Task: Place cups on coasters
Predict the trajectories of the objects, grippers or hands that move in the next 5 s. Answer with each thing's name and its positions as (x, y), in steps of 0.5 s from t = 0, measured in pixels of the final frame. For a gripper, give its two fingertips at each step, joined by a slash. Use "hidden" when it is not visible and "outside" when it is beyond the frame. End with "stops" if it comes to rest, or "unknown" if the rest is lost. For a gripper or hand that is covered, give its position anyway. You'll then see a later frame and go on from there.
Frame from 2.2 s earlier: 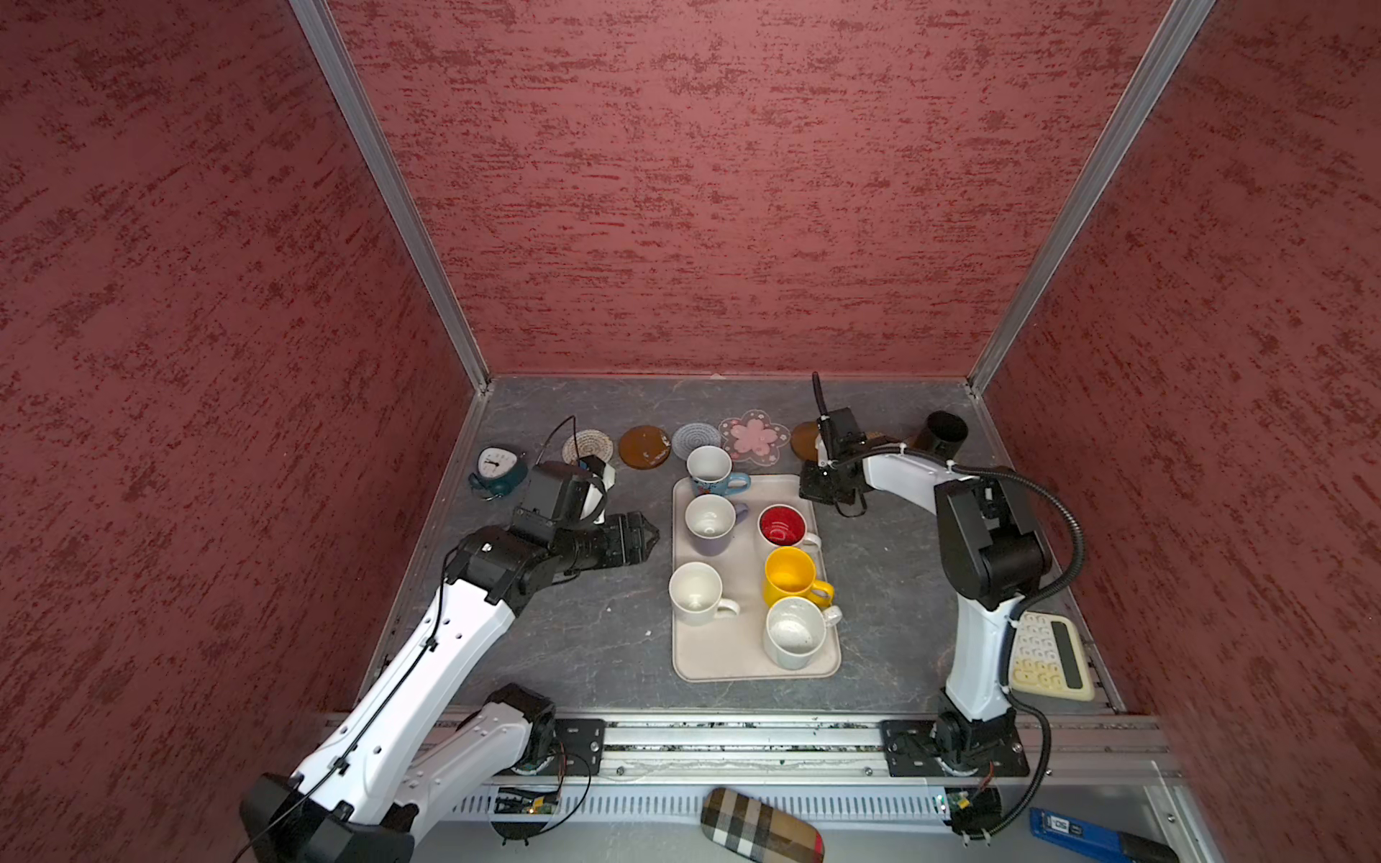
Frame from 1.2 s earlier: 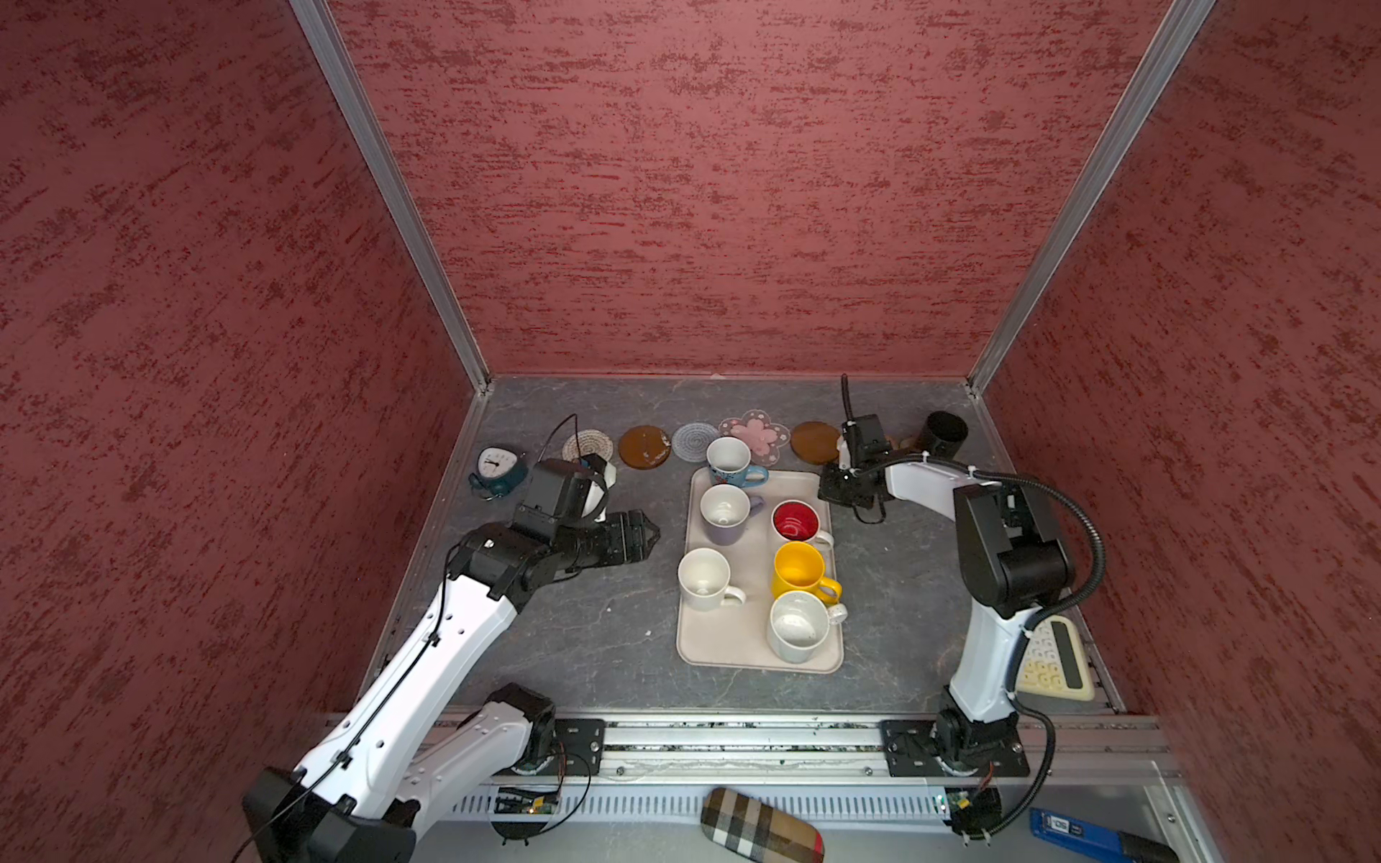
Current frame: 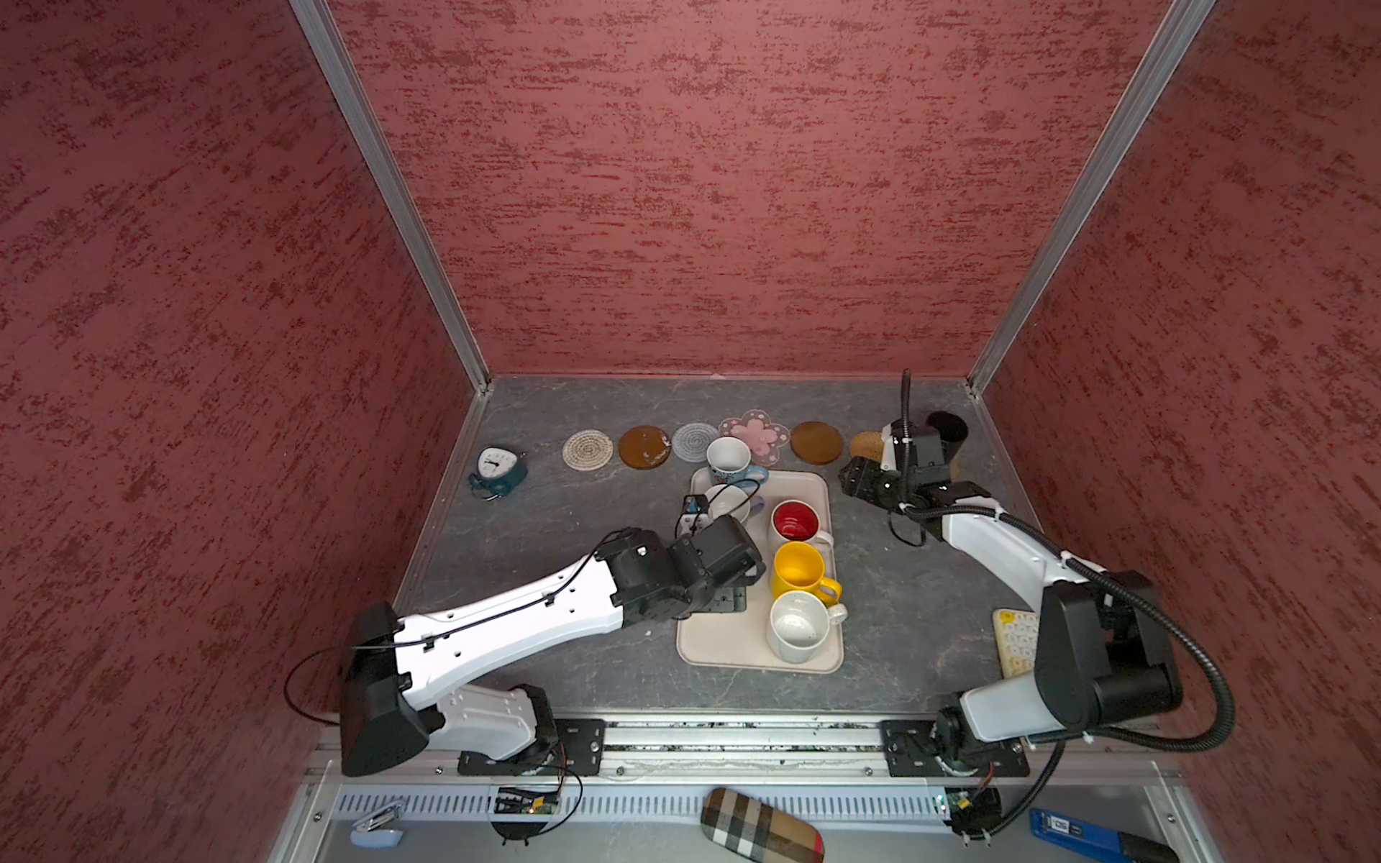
robot's left gripper: (687, 583)/(737, 583) (677, 626)/(716, 624) (674, 614)/(711, 615) (673, 614)/(707, 620) (681, 607)/(702, 612) (684, 606)/(702, 610) (677, 598)/(694, 601) (672, 590)/(688, 591) (651, 590)/(681, 587) (676, 603)/(726, 599) (703, 591)/(752, 582)

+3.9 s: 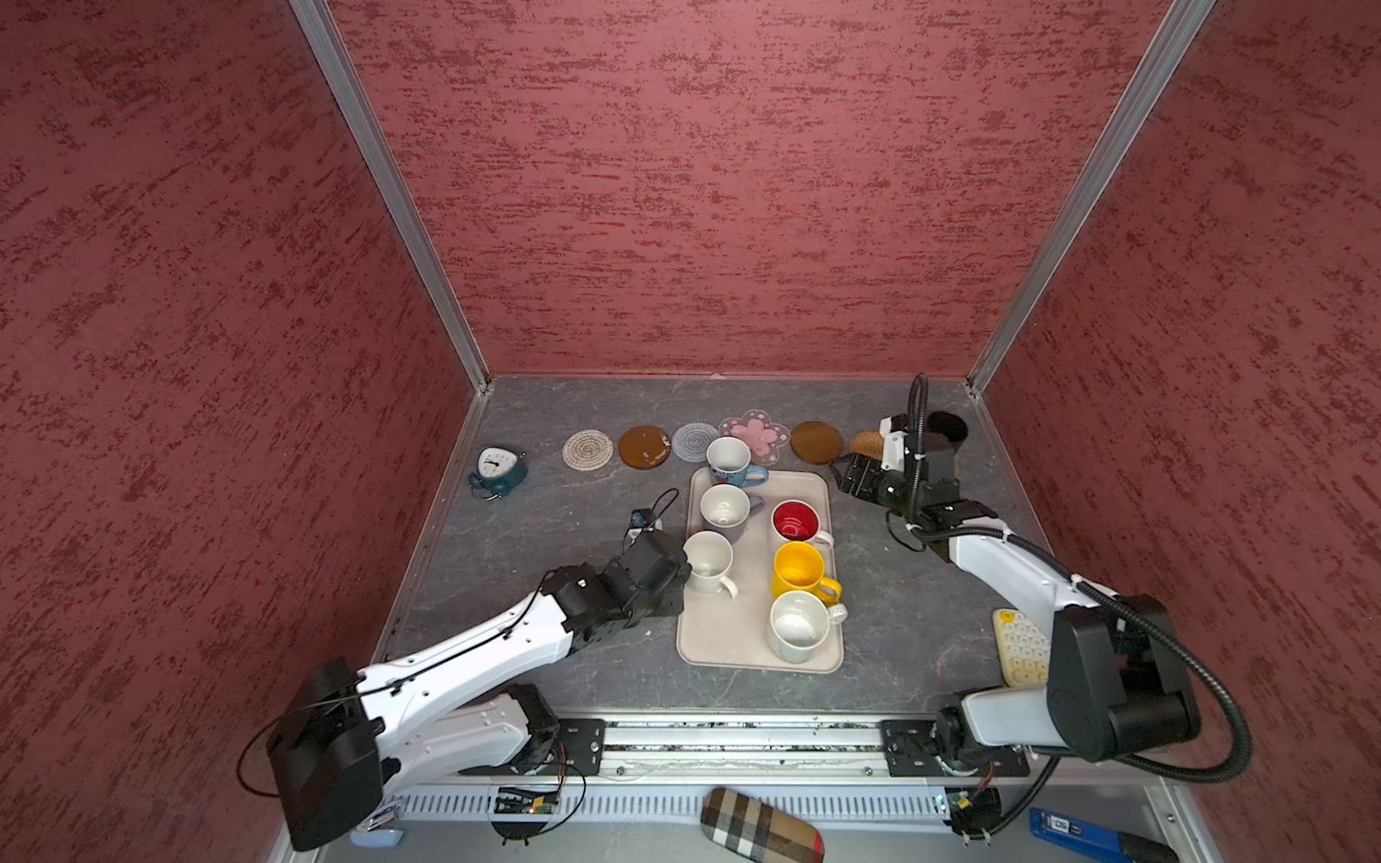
robot's left gripper: (655, 585)/(683, 583) (672, 601)/(722, 597) (702, 593)/(751, 585) (705, 593)/(750, 585) (699, 602)/(733, 596) (684, 603)/(731, 595) (664, 558)/(723, 552) (634, 544)/(688, 537) (627, 546)/(680, 540) stops
robot's right gripper: (833, 462)/(864, 473) (846, 465)/(879, 483) (856, 458)/(889, 480) (857, 458)/(889, 480) (854, 458)/(887, 480) (843, 464)/(873, 478) (844, 475)/(872, 482) (837, 528)/(871, 531) (818, 547)/(851, 547) (807, 540)/(840, 537) (800, 537)/(824, 532)

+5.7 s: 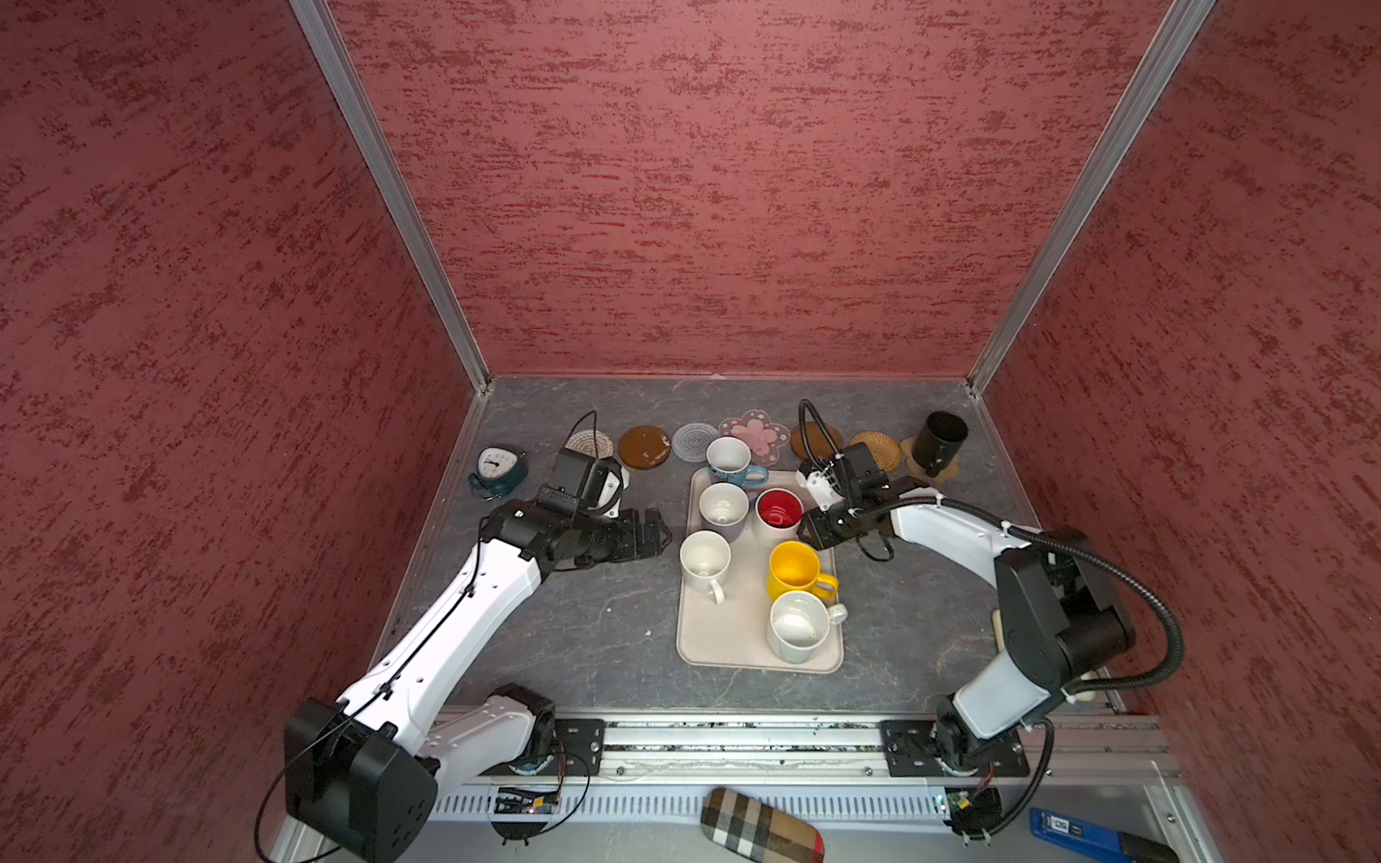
white mug with red interior: (779, 516) (776, 509) (782, 506) (786, 510) (782, 511) (788, 512) (787, 523) (786, 514) (801, 485) (817, 447) (824, 436)
robot's right gripper: (798, 536)/(815, 529) (798, 529)/(808, 524) (807, 523)/(813, 521) (811, 531)/(817, 529) (810, 524)/(817, 521) (821, 520)/(827, 518) (816, 528)/(821, 526) (818, 511)/(823, 510) (836, 485)/(841, 484) (866, 449)/(871, 450) (867, 438)/(872, 438)

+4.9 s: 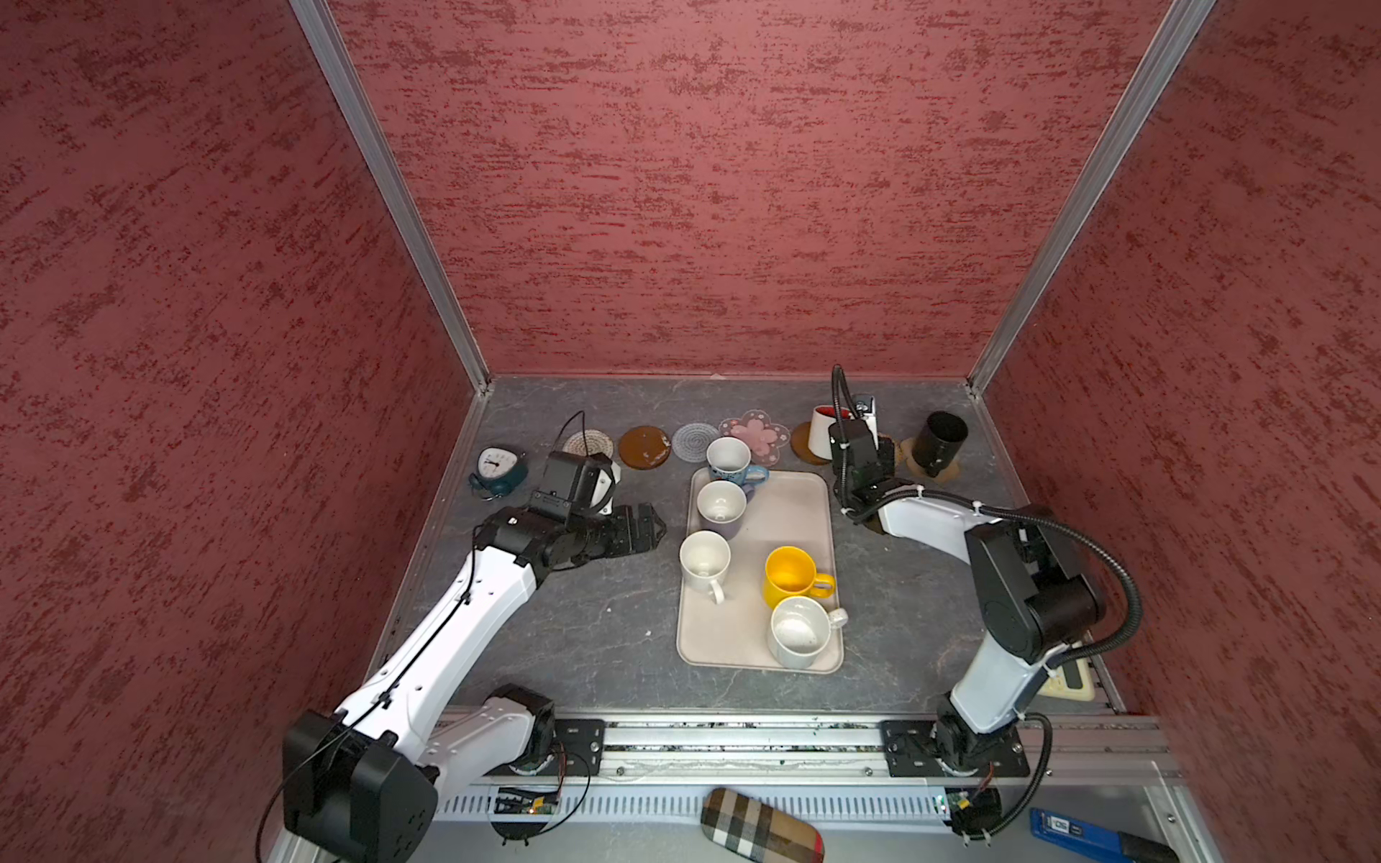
white mug with red interior: (829, 431) (807, 455) (804, 477) (801, 498) (801, 505) (803, 507) (803, 507) (803, 510) (802, 514) stops
robot's right gripper: (870, 437)/(874, 438) (843, 456)/(848, 456) (828, 486)/(832, 485) (828, 490)/(837, 489) (826, 491)/(840, 490) (834, 436)/(865, 439) (799, 458)/(837, 460) (800, 477)/(835, 476) (815, 483)/(845, 482) (834, 504)/(859, 503) (836, 520)/(863, 518)

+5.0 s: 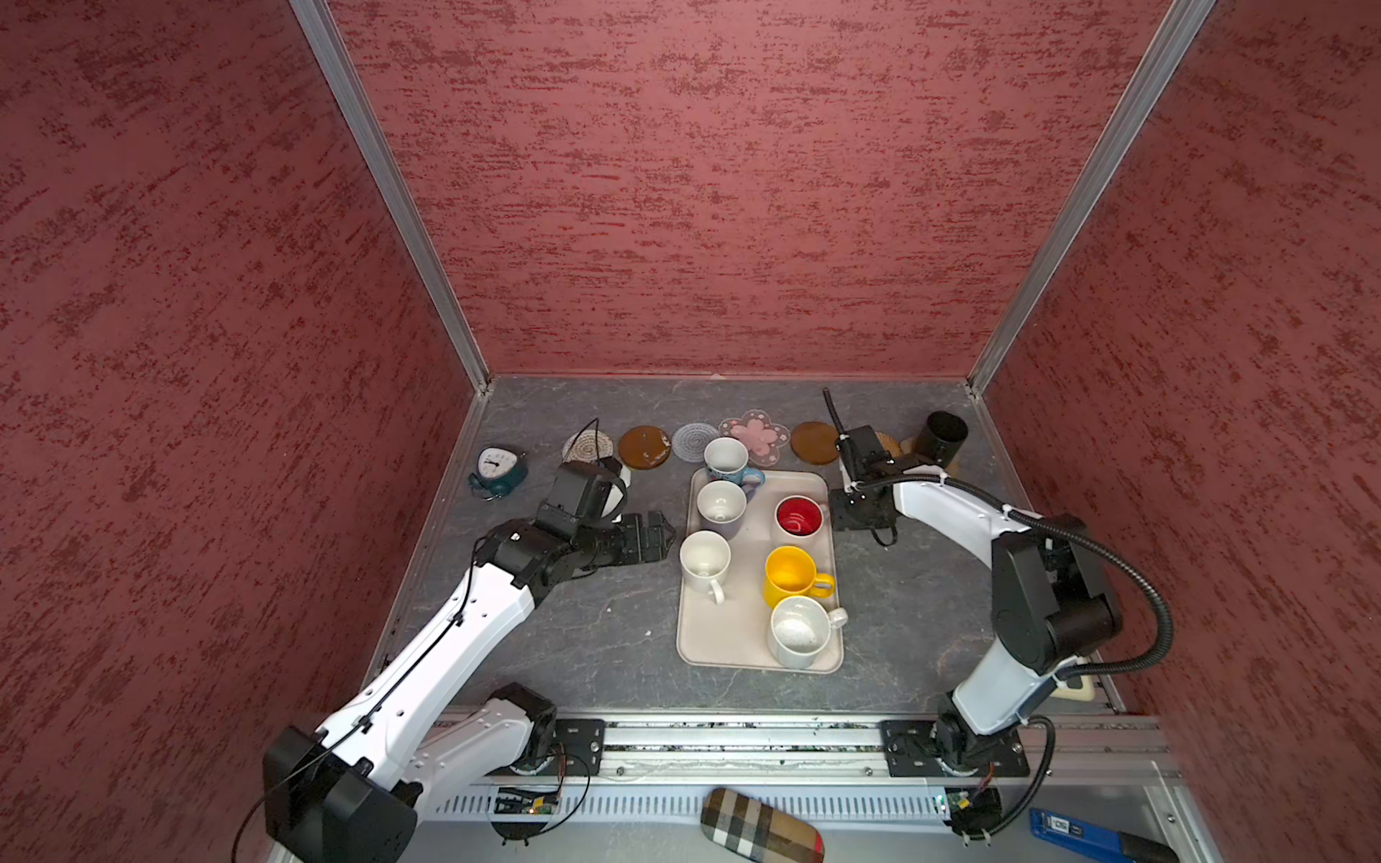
white mug with red interior: (798, 520) (796, 520) (777, 520) (764, 516) stops
robot's right gripper: (836, 520)/(863, 518) (822, 522)/(871, 517) (801, 536)/(848, 531) (788, 528)/(830, 528) (785, 532)/(828, 527) (802, 508)/(839, 504) (786, 480)/(825, 479) (793, 514)/(830, 512) (803, 524)/(837, 519) (798, 516)/(827, 506) (785, 535)/(813, 522)

